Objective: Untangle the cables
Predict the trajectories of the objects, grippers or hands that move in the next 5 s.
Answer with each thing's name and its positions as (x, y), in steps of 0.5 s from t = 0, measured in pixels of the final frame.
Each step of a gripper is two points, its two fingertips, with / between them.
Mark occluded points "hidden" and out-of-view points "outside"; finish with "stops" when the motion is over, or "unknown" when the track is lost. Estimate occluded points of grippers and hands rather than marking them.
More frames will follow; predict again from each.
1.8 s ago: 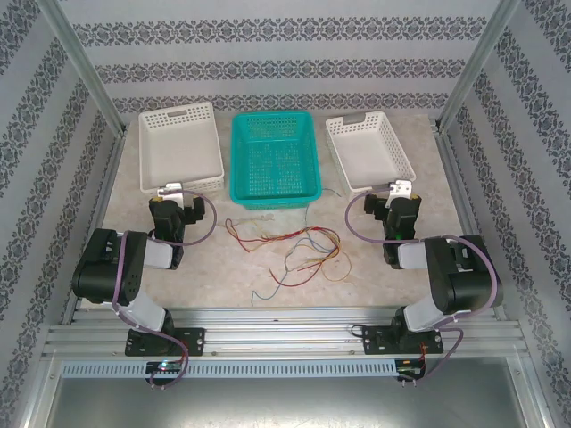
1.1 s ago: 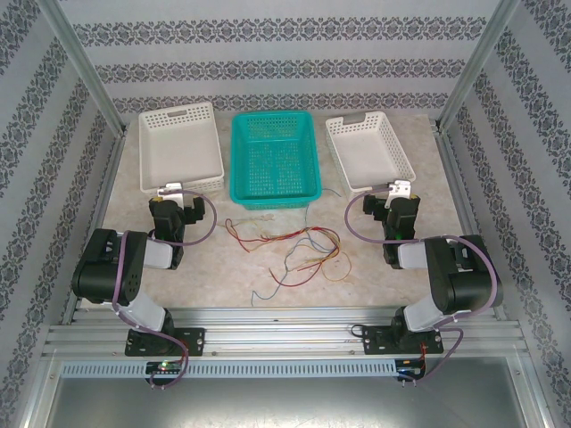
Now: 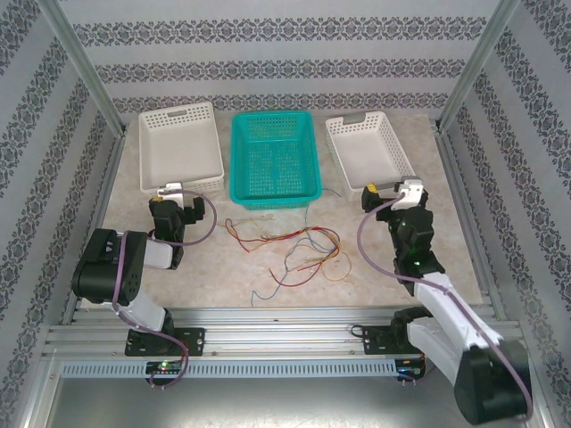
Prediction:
red and yellow cable bundle: (285, 242) (285, 242) (285, 242) (285, 242) (285, 242) (285, 242) (285, 235) (288, 225) (292, 217) stops
red cable: (303, 251) (303, 251) (303, 251) (303, 251) (303, 251) (303, 251) (302, 245) (302, 236) (305, 229) stops
blue cable: (288, 260) (288, 260) (288, 260) (288, 260) (288, 260) (288, 260) (285, 257) (282, 253) (284, 248) stops
blue cable: (317, 218) (317, 218) (317, 218) (317, 218) (317, 218) (317, 218) (317, 215) (317, 213) (315, 213) (308, 213) (300, 214)
thin orange cable: (327, 257) (327, 257) (327, 257) (327, 257) (327, 257) (327, 257) (325, 253) (324, 245) (325, 236) stops
robot's left gripper: (163, 197)/(194, 195) (158, 189)/(190, 187) (157, 181)/(185, 171) (175, 211)/(200, 198) (196, 231)/(223, 222) (212, 245)/(240, 240) (216, 249)/(245, 247) (219, 252)/(247, 250) (238, 245)/(265, 244) (252, 227)/(277, 226) (263, 218)/(287, 215)
robot's right gripper: (373, 184)/(407, 185) (370, 184)/(395, 192) (349, 194)/(375, 200) (332, 221)/(361, 224) (324, 241)/(352, 241) (328, 249)/(348, 250) (336, 243)/(339, 243) (333, 235)/(333, 235) (334, 225)/(334, 225) (334, 222)/(334, 222) (331, 220)/(331, 220)

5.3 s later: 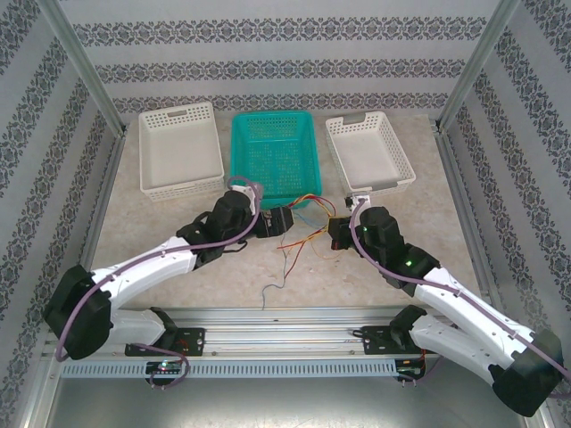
red cable: (309, 227) (308, 229) (307, 232) (306, 233) (305, 234) (302, 226) (299, 212) (305, 205) (321, 202) (333, 204) (326, 206)
blue cable: (285, 249) (285, 251) (285, 257) (283, 260) (282, 262) (287, 255) (295, 244) (297, 239) (314, 226) (327, 220) (327, 233)
blue cable: (297, 216) (296, 218) (296, 221) (295, 222) (292, 223) (285, 223) (274, 222) (282, 215) (285, 215) (283, 220) (277, 227)
thin orange cable: (325, 235) (324, 236) (323, 238) (322, 240) (321, 240) (319, 233) (316, 222) (319, 218) (341, 220) (358, 225) (355, 235)
robot's left gripper: (266, 219)/(291, 216) (274, 213)/(300, 212) (278, 208)/(296, 210) (278, 212)/(297, 215) (280, 210)/(293, 213) (289, 211)/(289, 211) (276, 197)/(276, 197) (280, 193)/(281, 193) (273, 198)/(273, 198) (279, 206)/(279, 206) (275, 218)/(276, 219)
robot's right gripper: (330, 220)/(330, 220) (327, 221)/(327, 221) (327, 224)/(327, 224) (323, 226)/(323, 226) (320, 228)/(320, 228) (319, 226)/(319, 226) (309, 222)/(325, 215) (299, 225)/(317, 220) (333, 211)/(335, 211) (368, 198)/(371, 198) (348, 206)/(368, 203)

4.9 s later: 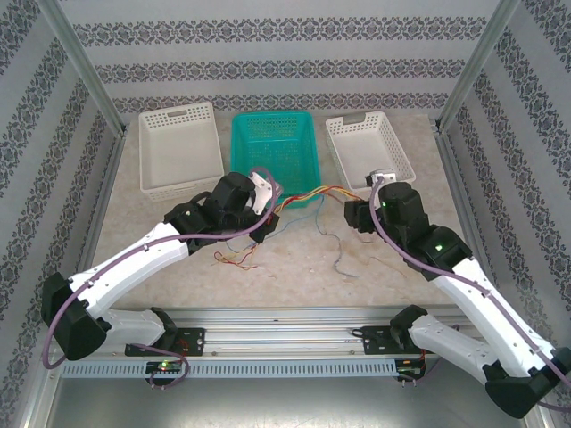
red and yellow cable bundle: (287, 215) (281, 222) (280, 225) (280, 217) (280, 213) (270, 212) (244, 211) (227, 225) (230, 228) (252, 224) (263, 227)
red cable: (331, 204) (308, 211) (306, 207) (303, 199) (304, 197) (293, 196) (261, 193) (256, 213) (261, 220) (276, 212) (291, 215)
blue cable: (331, 232) (311, 236) (315, 239) (313, 236) (312, 227) (314, 225) (319, 213) (332, 210) (330, 205) (312, 228) (327, 236)
blue cable: (278, 226) (271, 232) (308, 249) (306, 232) (310, 218) (304, 224) (288, 224) (287, 225) (294, 226) (287, 231) (297, 233)
thin orange cable: (360, 233) (336, 243) (339, 244) (337, 241) (335, 238) (337, 235) (342, 229) (353, 222) (350, 216) (331, 232) (344, 243)
robot's left gripper: (276, 218)/(277, 218) (277, 210)/(278, 210) (276, 212)/(276, 212) (272, 204)/(272, 204) (270, 200)/(271, 200) (270, 199)/(270, 199) (232, 195)/(232, 195) (213, 206)/(213, 206) (217, 214)/(217, 214) (241, 206)/(242, 206) (259, 211)/(260, 211)
robot's right gripper: (351, 203)/(369, 201) (344, 212)/(361, 209) (341, 219)/(354, 218) (335, 234)/(345, 233) (322, 243)/(331, 243) (316, 245)/(317, 245) (351, 235)/(351, 235) (384, 217)/(384, 217) (384, 209)/(384, 209) (358, 206)/(375, 211) (321, 210)/(334, 208)

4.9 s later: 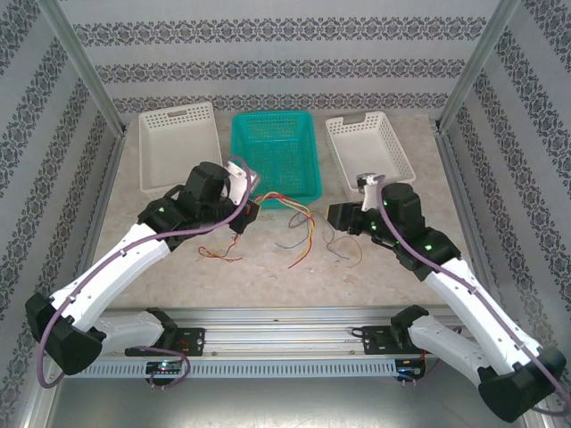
red and yellow cable bundle: (262, 225) (266, 235) (260, 235) (277, 219) (281, 217) (284, 214) (285, 216) (285, 219) (285, 224) (287, 229) (288, 234)
red cable: (289, 211) (298, 229) (297, 232) (316, 231) (320, 229) (319, 229) (317, 231) (315, 236) (296, 253) (296, 255) (300, 254)
blue cable: (324, 232) (341, 251) (335, 257) (344, 259) (345, 262) (345, 269) (343, 269) (342, 270) (343, 268) stops
blue cable: (297, 231) (296, 239) (298, 240) (306, 242) (306, 240) (307, 241) (307, 242) stops
thin orange cable: (340, 239) (360, 259) (359, 265) (363, 269) (362, 275) stops
robot's left gripper: (257, 207)/(258, 207) (264, 216)/(264, 217) (264, 217)/(264, 217) (257, 204)/(272, 217) (272, 217)/(288, 227) (291, 211)/(306, 219) (289, 204)/(303, 211) (295, 204)/(300, 206) (290, 213)/(290, 213) (273, 225)/(273, 225) (262, 226)/(277, 232)
robot's right gripper: (328, 208)/(340, 207) (300, 215)/(312, 208) (294, 221)/(300, 217) (308, 208)/(308, 208) (307, 204)/(307, 204) (301, 205)/(301, 205) (299, 205)/(299, 205) (295, 209)/(295, 209) (298, 224)/(298, 224) (310, 223)/(310, 223) (309, 224)/(309, 224)

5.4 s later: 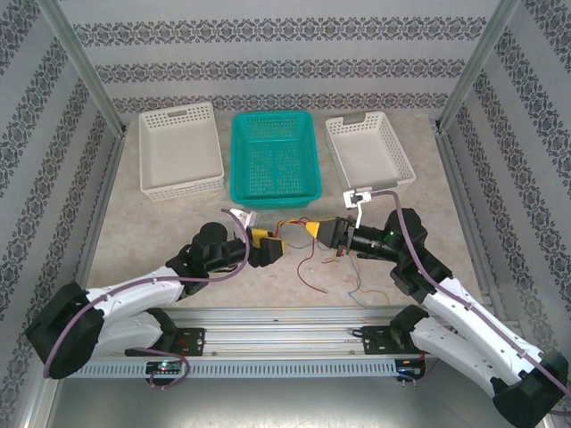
red and yellow cable bundle: (289, 238) (289, 232) (285, 229) (264, 236) (253, 207) (250, 207) (250, 213) stops
red cable: (304, 252) (311, 249) (322, 241) (345, 218) (392, 168) (392, 146) (376, 144) (369, 158) (370, 166) stops
blue cable: (348, 266) (340, 262) (330, 257) (315, 252) (286, 234) (277, 234) stops
blue cable: (303, 243) (302, 236) (299, 232) (288, 234) (278, 226) (272, 224) stops
thin orange cable: (360, 276) (357, 273) (350, 271) (332, 275) (312, 257) stops
robot's left gripper: (272, 234)/(286, 241) (275, 238)/(283, 242) (269, 240)/(269, 240) (245, 253)/(245, 253) (228, 223)/(228, 223) (220, 227)/(220, 227) (221, 230)/(221, 230) (221, 231)/(222, 231) (222, 231)/(222, 231) (222, 231)/(222, 231) (226, 234)/(226, 234)
robot's right gripper: (307, 226)/(307, 226) (307, 230)/(307, 230) (334, 206)/(334, 206) (381, 181)/(381, 181) (405, 138)/(405, 138) (395, 110)/(395, 110) (382, 98)/(382, 98) (374, 116)/(374, 116) (366, 153)/(366, 153) (363, 155)/(371, 159) (337, 134)/(354, 139)

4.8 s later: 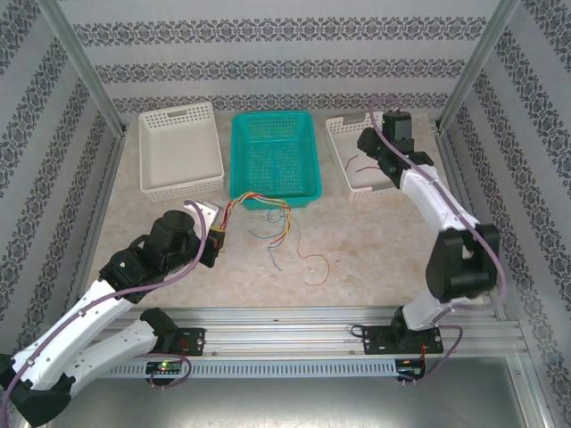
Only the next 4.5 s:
red and yellow cable bundle: (250, 214) (259, 217) (266, 220) (270, 217) (275, 209) (279, 208) (283, 208) (280, 208) (266, 214) (268, 211)
blue cable: (276, 236) (279, 238) (275, 253) (284, 255) (299, 241) (303, 239) (304, 240) (304, 236) (300, 232) (325, 232)
blue cable: (269, 224) (276, 230) (282, 246) (284, 247) (296, 236) (300, 233) (301, 232) (297, 234) (301, 224) (339, 216)
thin orange cable: (310, 254) (314, 261) (319, 279) (317, 280) (320, 263) (323, 261) (326, 263) (327, 260) (327, 263) (340, 275)
robot's left gripper: (223, 232)/(223, 232) (239, 234)/(239, 234) (257, 231)/(257, 231) (257, 227)/(257, 227) (258, 222)/(258, 222) (268, 225)/(268, 225) (276, 225)/(276, 225) (269, 224)/(269, 224) (250, 227)/(251, 227) (221, 220)/(221, 220)
robot's right gripper: (366, 138)/(379, 144) (291, 194)/(303, 190) (267, 221)/(276, 215) (288, 209)/(306, 203) (322, 198)/(342, 191) (274, 213)/(287, 207) (273, 207)/(281, 204) (282, 202)/(282, 202) (330, 191)/(330, 191) (394, 188)/(394, 188)

